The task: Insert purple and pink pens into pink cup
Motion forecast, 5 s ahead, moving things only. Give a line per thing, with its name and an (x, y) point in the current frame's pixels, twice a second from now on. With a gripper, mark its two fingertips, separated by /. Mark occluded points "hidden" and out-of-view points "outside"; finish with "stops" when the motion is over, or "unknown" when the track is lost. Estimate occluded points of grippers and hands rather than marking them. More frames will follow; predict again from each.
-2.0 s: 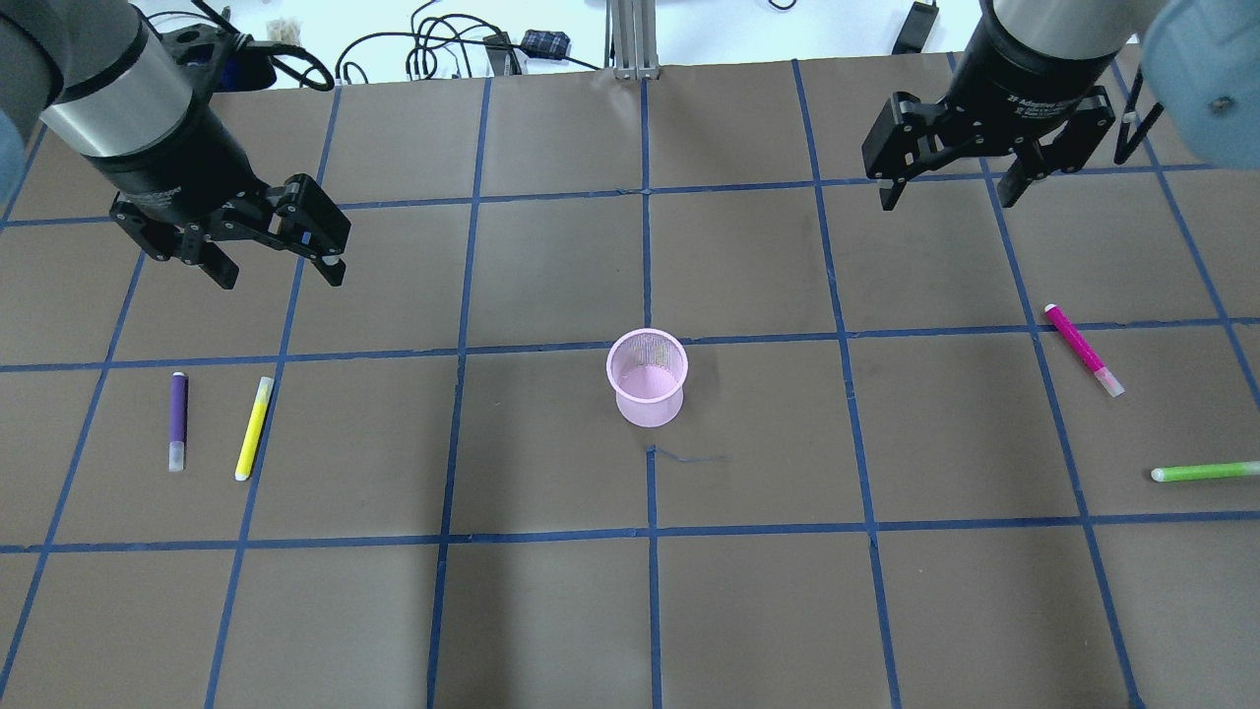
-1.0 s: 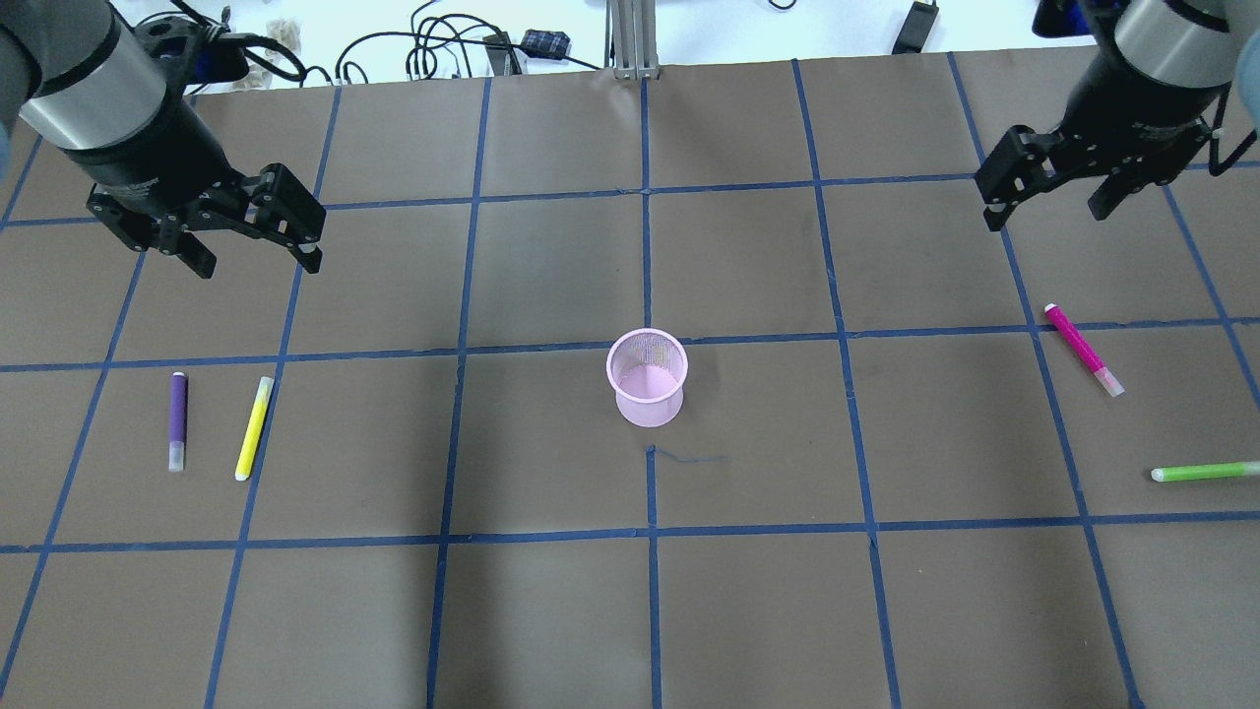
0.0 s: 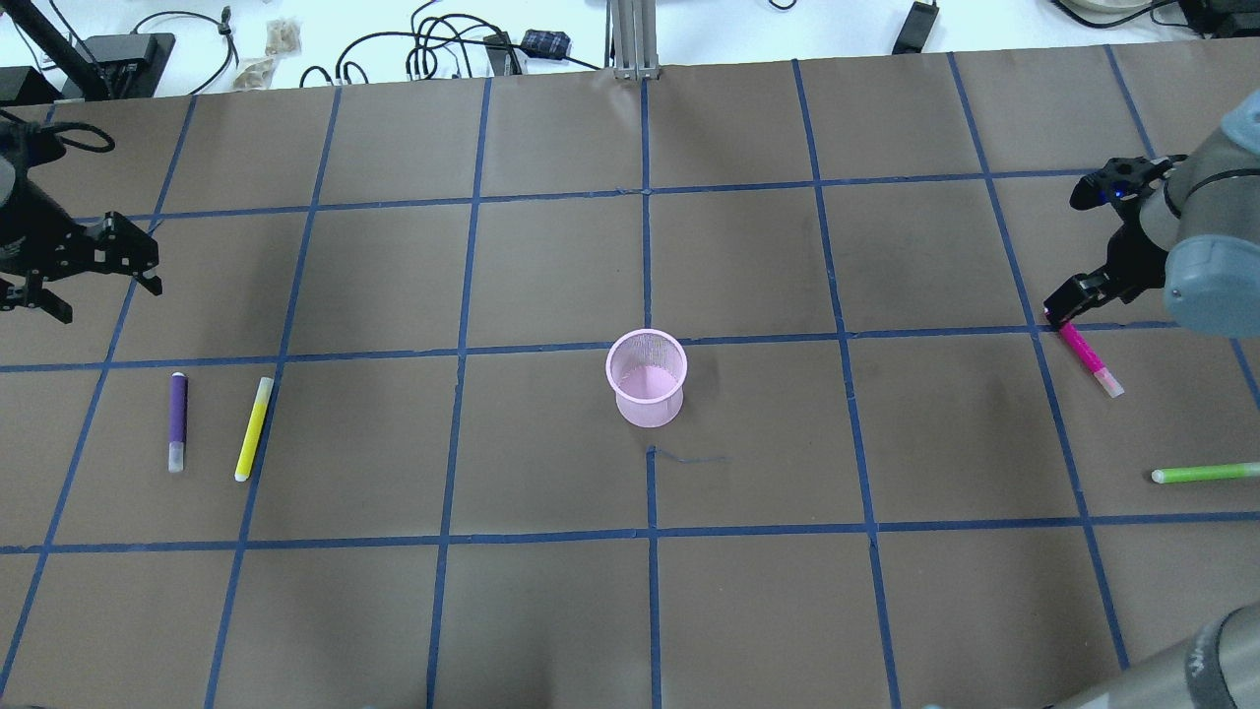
pink pen: (1085, 349) (1085, 349) (1085, 349) (1047, 339) (915, 303) (783, 267) (707, 272) (673, 306) (644, 339) (646, 349) hidden
purple pen: (177, 421) (177, 421) (177, 421) (176, 420) (173, 413) (171, 407) (173, 375) (178, 324) (185, 277) (209, 254) (297, 225)
robot's left gripper: (76, 315)/(158, 289) (83, 363)/(157, 336) (119, 380)/(185, 355) (144, 387)/(192, 369) (157, 390)/(193, 377) (169, 383)/(181, 379) (146, 331)/(159, 327) (164, 247)/(178, 245) (174, 233)/(187, 231) (196, 206)/(210, 204) (268, 166)/(282, 164)
robot's right gripper: (1057, 319)/(1122, 295) (1048, 325)/(1103, 303) (1045, 328)/(1086, 311) (1061, 312)/(1073, 307) (1012, 236)/(1024, 231) (790, 202)/(803, 196) (640, 239)/(655, 232) (622, 267)/(637, 262) (628, 297)/(643, 292) (623, 307)/(647, 299) (610, 269)/(688, 249)

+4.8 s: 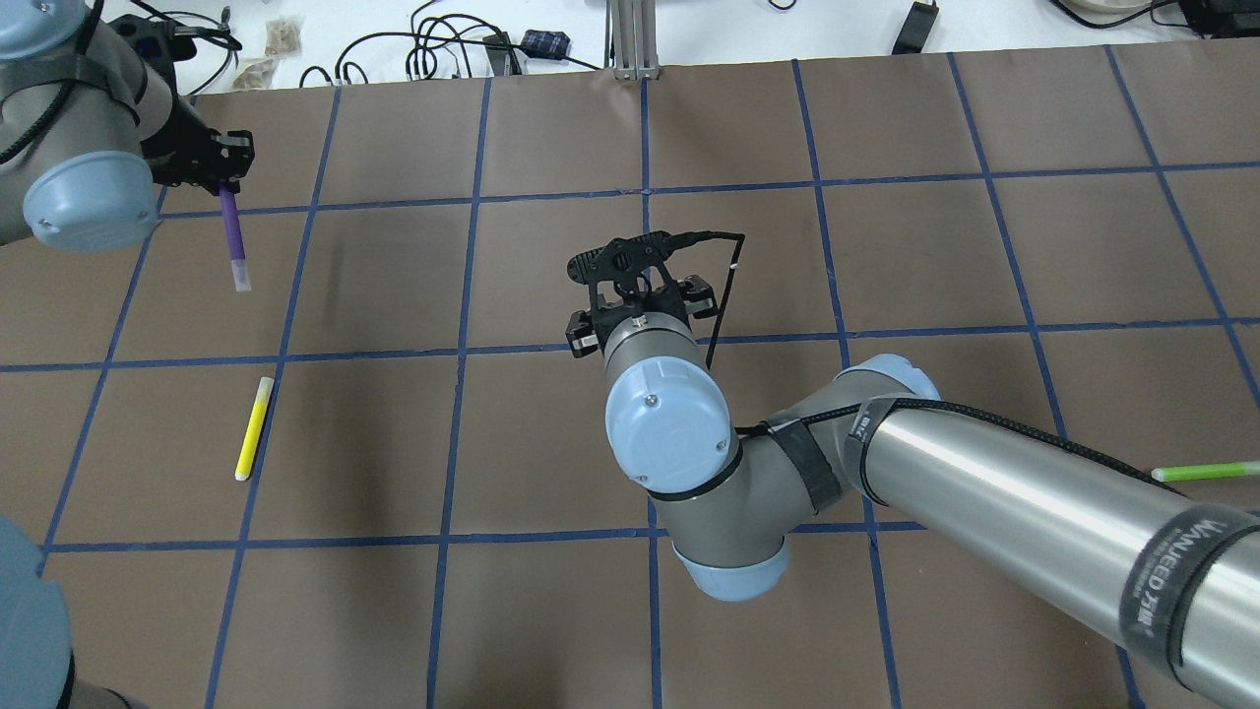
purple pen: (232, 238) (363, 211) (478, 250) (591, 295) hidden hidden hidden (632, 372) stops
robot's left gripper: (222, 188)/(236, 186) (342, 157)/(356, 153) (484, 184)/(497, 177) (564, 245)/(577, 237) (579, 293)/(590, 285) (597, 317)/(610, 308) (600, 334)/(640, 305) (570, 297)/(646, 273) (459, 260)/(538, 257) (282, 252)/(371, 244) (219, 264)/(321, 255)
robot's right gripper: (608, 299)/(664, 282) (645, 241)/(724, 223) (767, 217)/(853, 203) (854, 223)/(951, 209) (864, 232)/(960, 207) (864, 237)/(959, 210) (863, 238)/(958, 211) (864, 236)/(959, 209) (882, 230)/(982, 205) (905, 231)/(1013, 218) (918, 225)/(1029, 210)

